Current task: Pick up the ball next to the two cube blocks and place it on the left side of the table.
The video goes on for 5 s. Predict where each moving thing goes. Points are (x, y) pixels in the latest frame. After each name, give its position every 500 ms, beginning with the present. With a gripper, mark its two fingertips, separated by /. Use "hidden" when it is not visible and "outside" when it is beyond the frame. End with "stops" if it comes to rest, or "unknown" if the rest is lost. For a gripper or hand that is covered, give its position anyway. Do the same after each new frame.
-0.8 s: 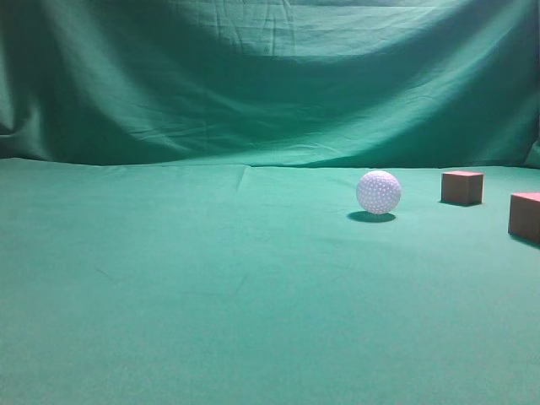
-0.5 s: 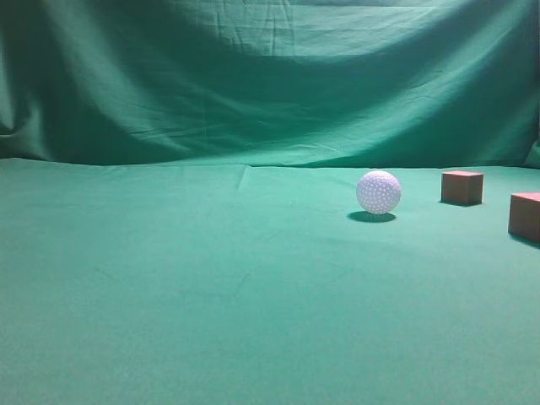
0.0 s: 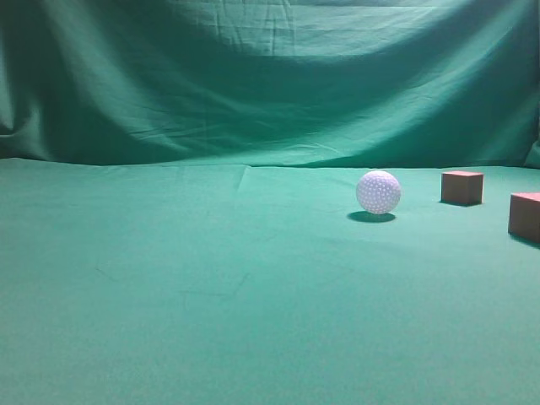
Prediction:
white golf ball: (379, 192) (379, 192) (379, 192) (379, 192) (379, 192) (379, 192) (362, 172) (282, 151) (154, 165) (27, 179) (12, 182)
robot's right gripper: outside outside outside outside (408, 94)/(426, 97) (355, 177)/(392, 179) (360, 199)/(380, 197) (198, 80)/(219, 83) outside/(22, 141) outside/(26, 180) (22, 53)/(54, 58)

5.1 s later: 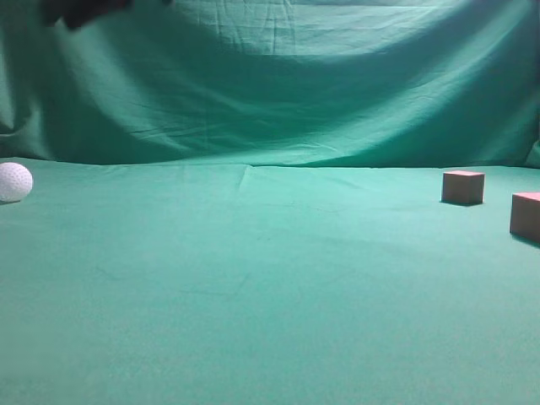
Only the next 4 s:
robot's right gripper: (51, 17)/(65, 21) outside outside stops

